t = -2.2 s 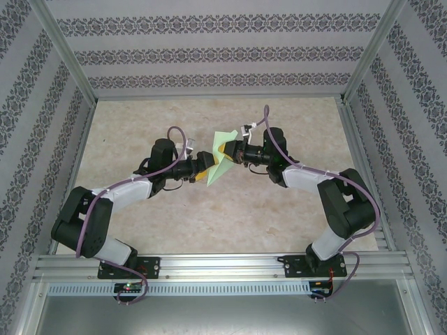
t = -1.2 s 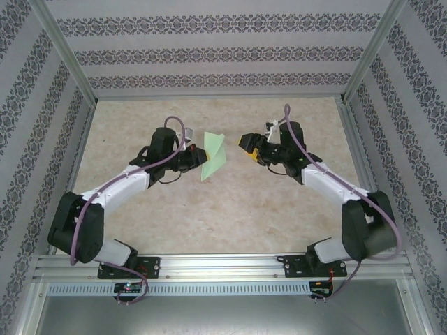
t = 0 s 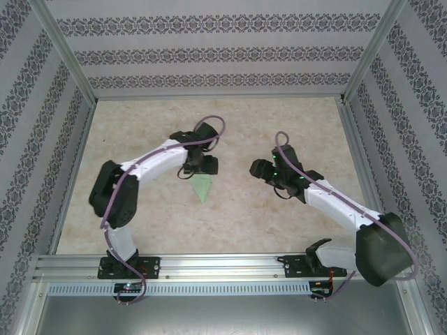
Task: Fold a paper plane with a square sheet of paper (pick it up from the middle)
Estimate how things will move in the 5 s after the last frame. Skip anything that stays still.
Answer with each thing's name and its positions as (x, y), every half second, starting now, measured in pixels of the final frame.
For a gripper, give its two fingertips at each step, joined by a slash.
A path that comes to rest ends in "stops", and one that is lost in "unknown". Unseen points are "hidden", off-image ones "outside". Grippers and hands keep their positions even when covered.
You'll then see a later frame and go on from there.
light green folded paper: (200, 177) (200, 177) (202, 179) (211, 181) (216, 183) (217, 185) stops
robot's left gripper: (195, 172)/(212, 172) (155, 175)/(174, 165) (153, 176)/(173, 165) (156, 176)/(176, 165) (162, 178)/(180, 167) (162, 178)/(180, 166) (162, 178)/(180, 167) (180, 187)/(196, 177) (195, 194)/(209, 184) (206, 199)/(217, 190) (212, 198)/(218, 192)
robot's right gripper: (253, 169)/(267, 176) (196, 182)/(203, 183) (191, 193)/(197, 193) (213, 200)/(219, 198) (213, 180)/(221, 181) (198, 177)/(205, 177) (201, 185)/(208, 185) (219, 187)/(222, 188) (227, 190)/(229, 190) stops

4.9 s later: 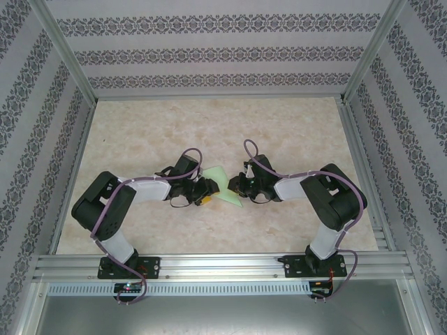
robot's left gripper: (211, 199)/(218, 193) (216, 192)/(218, 190) (219, 187)/(219, 187) (218, 188)/(218, 188) (218, 189)/(218, 189) (218, 189)/(218, 188) (210, 183)/(214, 180) (197, 181)/(202, 176) (200, 185)/(205, 180) (206, 185)/(210, 183) (210, 183)/(211, 182)
robot's right gripper: (227, 188)/(229, 189) (227, 187)/(229, 189) (226, 182)/(234, 181) (229, 199)/(237, 193) (217, 195)/(224, 188) (217, 191)/(221, 188) (219, 190)/(220, 190) (219, 191)/(219, 191) (217, 188)/(217, 188) stops

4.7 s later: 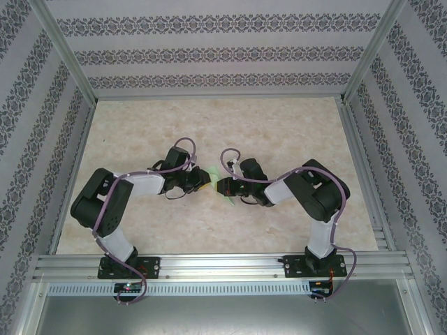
robot's left gripper: (208, 184)/(211, 182) (211, 183)/(212, 182) (211, 183)/(212, 183) (211, 184)/(211, 184) (211, 184)/(211, 183) (214, 182)/(216, 180) (217, 188)/(218, 188) (217, 188)/(218, 188) (218, 188)/(219, 187) (222, 192)/(223, 191) (220, 195)/(221, 194)
robot's right gripper: (215, 187)/(215, 187) (214, 186)/(214, 186) (214, 186)/(214, 186) (214, 187)/(217, 188) (221, 194)/(222, 194) (220, 195)/(222, 195) (220, 194)/(222, 195) (222, 197)/(224, 198) (224, 200)/(225, 200) stops

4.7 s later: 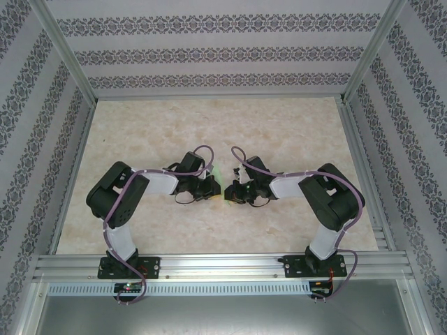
robot's right gripper: (224, 199)/(225, 200) (228, 204)/(229, 204) (228, 205)/(229, 205) (227, 205)/(229, 205) (227, 199)/(229, 199) (223, 201)/(223, 201) (224, 205)/(224, 205) (229, 204)/(230, 204) (225, 208)/(225, 208) (232, 208)/(232, 208) (226, 203)/(226, 203)

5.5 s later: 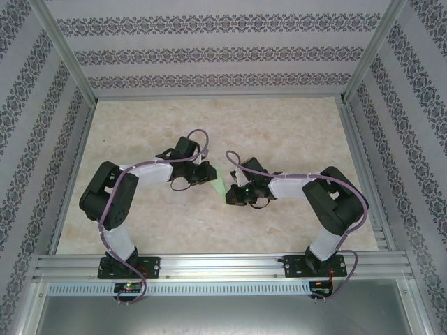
robot's left gripper: (214, 179)/(216, 178) (205, 172)/(208, 171) (209, 175)/(211, 175) (210, 179)/(211, 179) (211, 180)/(212, 179) (210, 179)/(212, 179) (209, 177)/(210, 176) (210, 176)/(210, 176) (210, 174)/(211, 174) (211, 173)/(214, 172) (217, 183)/(219, 182)
robot's right gripper: (227, 203)/(227, 203) (227, 203)/(227, 203) (226, 203)/(226, 203) (226, 203)/(226, 203) (226, 203)/(226, 203) (226, 203)/(226, 203) (227, 203)/(227, 203) (232, 201)/(232, 201) (219, 189)/(220, 190) stops

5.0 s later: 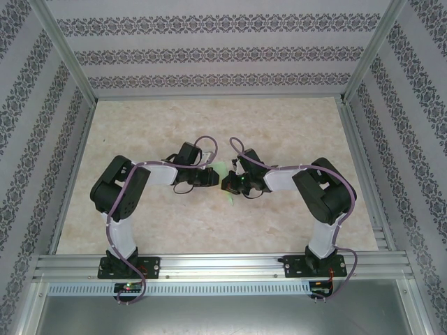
robot's left gripper: (217, 182)/(219, 182) (218, 181)/(219, 180) (218, 177)/(219, 176) (208, 163)/(210, 163) (205, 160)/(207, 160) (217, 168)/(218, 168) (220, 176)/(221, 176) (215, 171)/(216, 171) (208, 164)/(209, 164) (195, 152)/(198, 152) (194, 157)/(205, 155)
robot's right gripper: (222, 189)/(222, 189) (222, 189)/(223, 189) (223, 190)/(224, 190) (223, 190)/(224, 190) (224, 190)/(224, 190) (224, 190)/(224, 190) (224, 190)/(224, 190) (224, 191)/(225, 191) (224, 191)/(225, 191) (226, 190)/(229, 191) (237, 167)/(251, 173)

